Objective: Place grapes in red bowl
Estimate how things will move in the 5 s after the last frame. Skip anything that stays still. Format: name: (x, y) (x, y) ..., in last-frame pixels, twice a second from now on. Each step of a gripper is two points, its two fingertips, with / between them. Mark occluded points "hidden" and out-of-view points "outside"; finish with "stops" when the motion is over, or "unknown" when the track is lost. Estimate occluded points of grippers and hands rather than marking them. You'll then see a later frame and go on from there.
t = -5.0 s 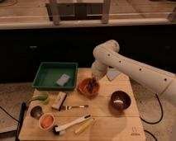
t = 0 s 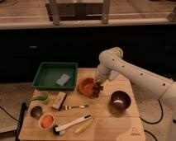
bunch of dark grapes: (97, 90) (98, 90) (98, 90) (98, 90) (98, 91) (98, 91) (99, 91) (99, 91) (98, 89) (97, 85) (95, 82)
robot's right gripper: (98, 85)/(96, 85) (98, 86)/(97, 86) (98, 86)/(97, 86) (98, 87)/(97, 87) (98, 87)/(97, 87) (98, 87)/(97, 87) (98, 87)/(96, 87) (98, 87)/(97, 87) (97, 85)/(96, 85) (96, 81)/(94, 81) (93, 79)/(92, 79)

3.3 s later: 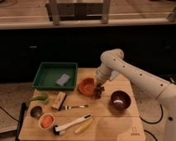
bunch of dark grapes: (99, 91) (99, 91) (98, 87) (96, 83) (94, 82) (93, 81) (94, 81) (94, 82) (89, 87) stops
robot's right gripper: (98, 87)/(97, 87) (98, 87)/(97, 87) (96, 82)/(95, 82) (94, 79)/(93, 79) (93, 79)/(91, 79) (92, 79)/(91, 79) (96, 79)/(88, 79) (101, 78)/(84, 78) stops

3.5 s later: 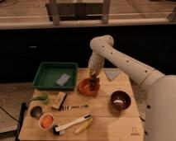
bunch of dark grapes: (94, 82) (89, 87) stops

